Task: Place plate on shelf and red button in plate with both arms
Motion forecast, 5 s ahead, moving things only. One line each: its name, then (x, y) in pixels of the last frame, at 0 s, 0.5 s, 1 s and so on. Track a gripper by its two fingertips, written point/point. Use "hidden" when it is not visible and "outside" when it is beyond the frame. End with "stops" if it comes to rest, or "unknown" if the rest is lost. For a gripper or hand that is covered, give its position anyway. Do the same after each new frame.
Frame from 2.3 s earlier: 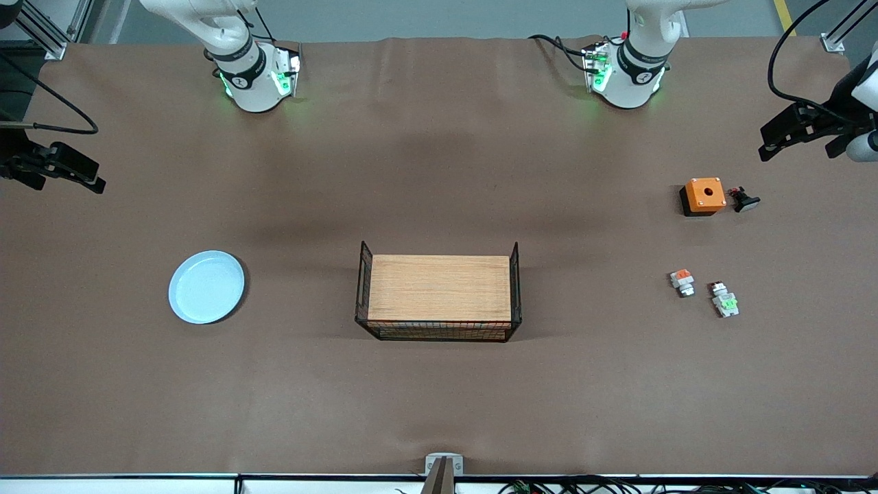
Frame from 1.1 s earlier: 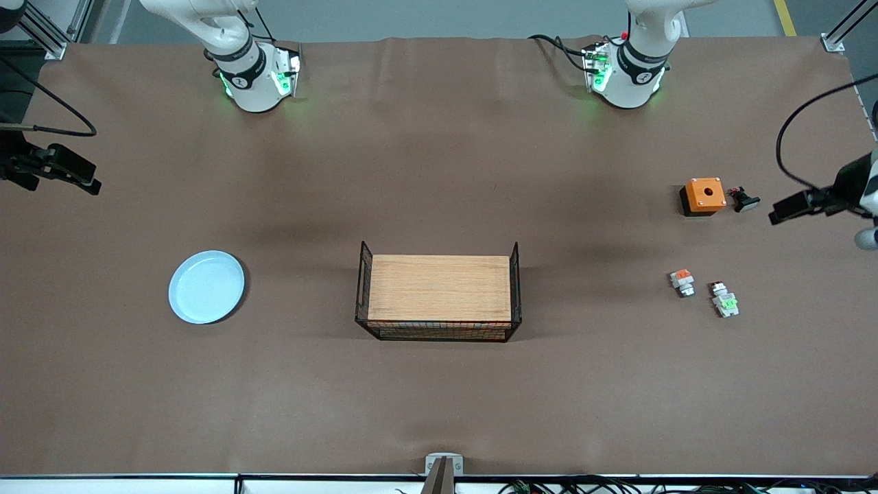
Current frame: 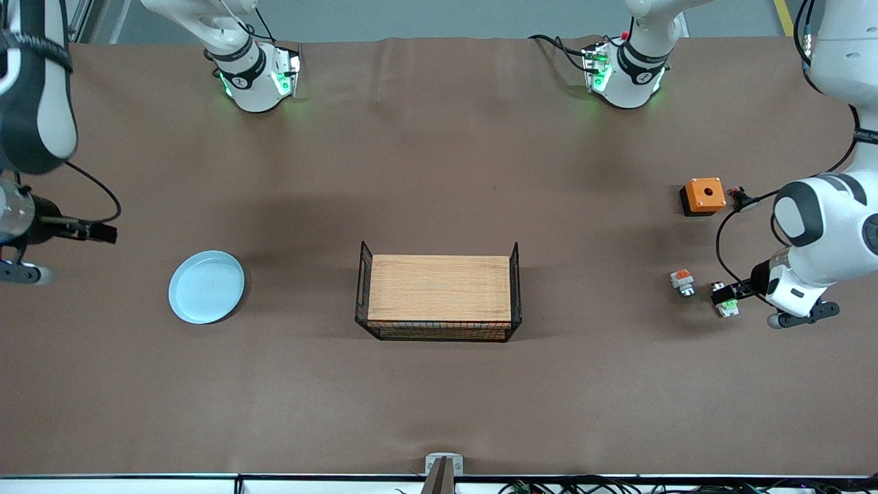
light blue plate: (207, 287) (207, 287) (207, 287) (207, 287) (207, 287) (207, 287) (208, 288) (211, 285) (232, 263) (266, 229) (301, 195)
push button with green-white body: (724, 299) (724, 299) (724, 299) (724, 299) (744, 299) (765, 290) (769, 266) (747, 246) (726, 240) (715, 234) (705, 228)
robot's left gripper: (716, 300)/(748, 292) (712, 306)/(740, 297) (714, 304)/(741, 295) (715, 302)/(729, 298) (729, 307)/(743, 303) (754, 295)/(771, 292) (760, 268)/(779, 265) (728, 247)/(748, 243) (701, 243)/(721, 238) (687, 232)/(707, 226) (686, 230)/(706, 224)
robot's right gripper: (61, 229)/(113, 236) (93, 264)/(137, 268) (134, 282)/(169, 285) (152, 279)/(181, 282) (163, 278)/(185, 281) (169, 278)/(181, 280) (176, 279)/(178, 280) (177, 279)/(178, 279) (177, 249)/(178, 250) (198, 185)/(199, 186) (266, 150)/(266, 151)

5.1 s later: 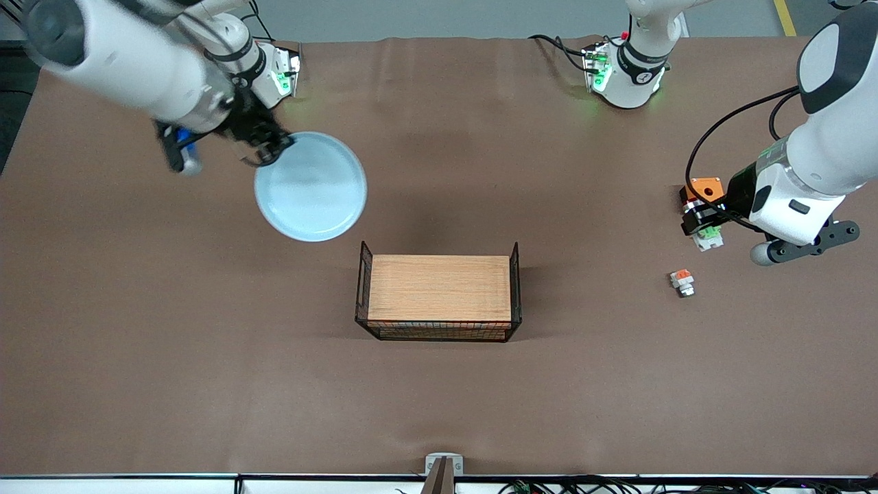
light blue plate: (310, 187) (377, 190) (445, 193) (447, 223) (446, 250) (441, 263) (440, 271) (439, 279) stops
push button with green-white body: (702, 226) (702, 226) (702, 226) (698, 225) (688, 222) (652, 221) (601, 234) (550, 247) (506, 257) (469, 265) (454, 271)
robot's left gripper: (685, 230)/(706, 224) (685, 229)/(706, 223) (685, 229)/(706, 223) (685, 229)/(705, 223) (673, 227)/(692, 219) (639, 219)/(658, 211) (583, 238)/(599, 226) (535, 256)/(548, 243) (494, 259)/(506, 246) (459, 274)/(470, 260) (443, 276)/(455, 264)
robot's right gripper: (293, 138)/(294, 140) (409, 107)/(409, 108) (443, 147)/(443, 148) (451, 184)/(451, 185) (444, 205)/(444, 206) (442, 224)/(442, 225) (440, 236)/(440, 238) (419, 235)/(417, 263) (389, 184)/(403, 225) (296, 144)/(336, 173) (182, 161)/(231, 172)

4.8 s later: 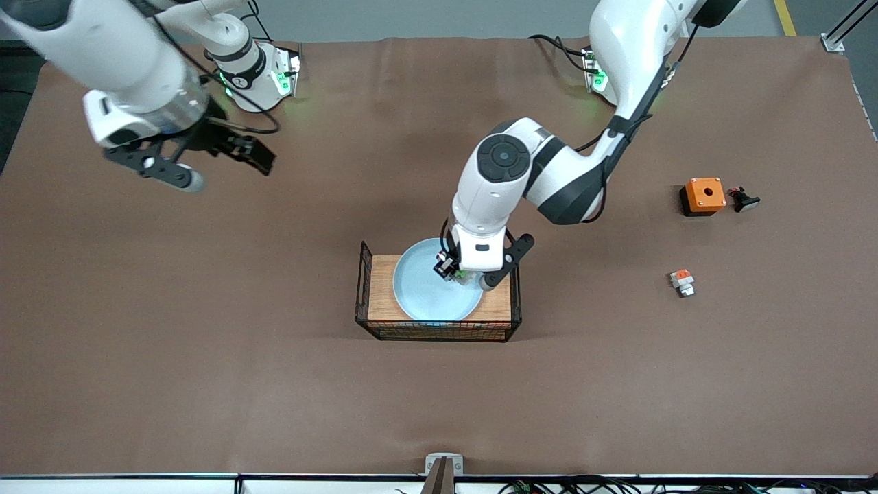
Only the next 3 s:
robot's left gripper: (447, 275)/(459, 263) (443, 280)/(459, 264) (465, 273)/(494, 240) (590, 282)/(620, 245) (673, 258)/(720, 236) (734, 219)/(791, 210) (743, 201)/(803, 193)
robot's right gripper: (219, 152)/(266, 169) (124, 180)/(174, 183) (74, 189)/(128, 190) (52, 182)/(109, 184) stops

